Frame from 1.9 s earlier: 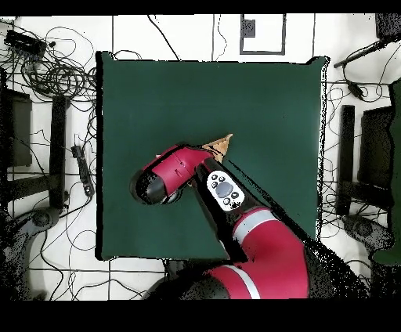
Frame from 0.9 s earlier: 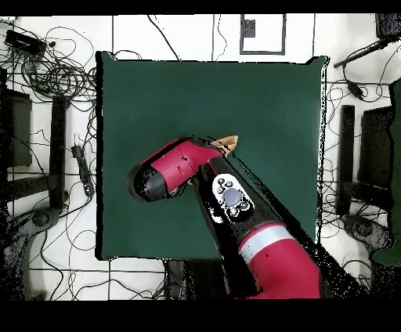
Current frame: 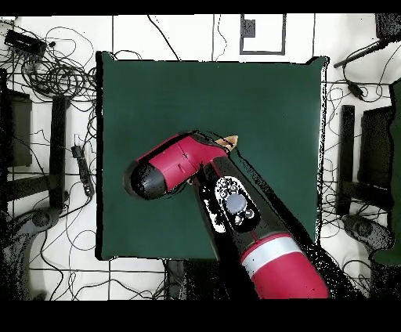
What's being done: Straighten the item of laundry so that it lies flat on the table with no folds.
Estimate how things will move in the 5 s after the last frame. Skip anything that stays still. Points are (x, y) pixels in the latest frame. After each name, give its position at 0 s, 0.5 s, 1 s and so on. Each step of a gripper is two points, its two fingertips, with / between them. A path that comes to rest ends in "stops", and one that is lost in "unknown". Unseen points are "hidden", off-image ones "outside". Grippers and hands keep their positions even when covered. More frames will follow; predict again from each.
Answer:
gripper: (163, 167)/(172, 158) (162, 167)/(172, 158) (162, 160)/(171, 151) (163, 156)/(172, 148) (163, 156)/(172, 147) (169, 156)/(178, 148) (173, 159)/(183, 151) (171, 160)/(180, 152) (170, 160)/(180, 152) (169, 165)/(179, 157) (170, 173)/(178, 164)

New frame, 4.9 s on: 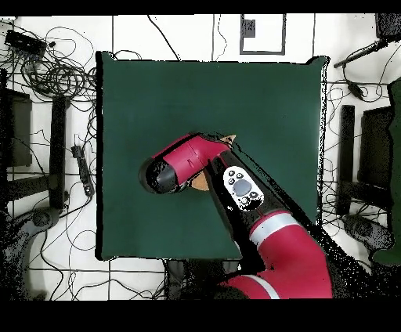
tan towel: (198, 163) (197, 163) (197, 164) (194, 164) (192, 164) (193, 164) (199, 165) (207, 167) stops
gripper: (170, 172)/(178, 163) (170, 174)/(178, 166) (170, 174)/(178, 166) (171, 171)/(171, 171) (170, 171)/(170, 171) (167, 174)/(172, 169) (174, 178)/(183, 170) (187, 181)/(196, 173) (183, 182)/(192, 174) stops

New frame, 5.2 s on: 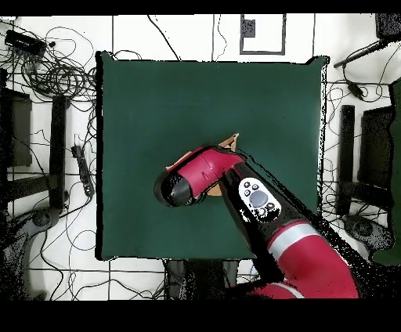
tan towel: (204, 167) (202, 168) (202, 168) (207, 167) (222, 166) (228, 166) (228, 168) (223, 174) (220, 178) stops
gripper: (182, 185)/(190, 177) (187, 181)/(187, 181) (187, 181)/(187, 181) (195, 178)/(195, 178) (214, 180)/(214, 180) (217, 181)/(217, 181) (216, 187)/(216, 187) (206, 202)/(206, 202) (202, 209)/(202, 209) (203, 211)/(203, 211) (209, 211)/(209, 211)

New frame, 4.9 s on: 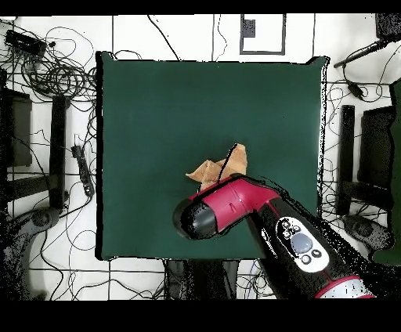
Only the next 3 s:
tan towel: (221, 179) (226, 178) (232, 177) (234, 176) (237, 176) (241, 175) (264, 179)
gripper: (203, 211)/(203, 211) (216, 210)/(216, 210) (239, 199)/(239, 199) (254, 195)/(254, 195) (267, 191)/(267, 191) (278, 182)/(278, 182) (302, 185)/(302, 185)

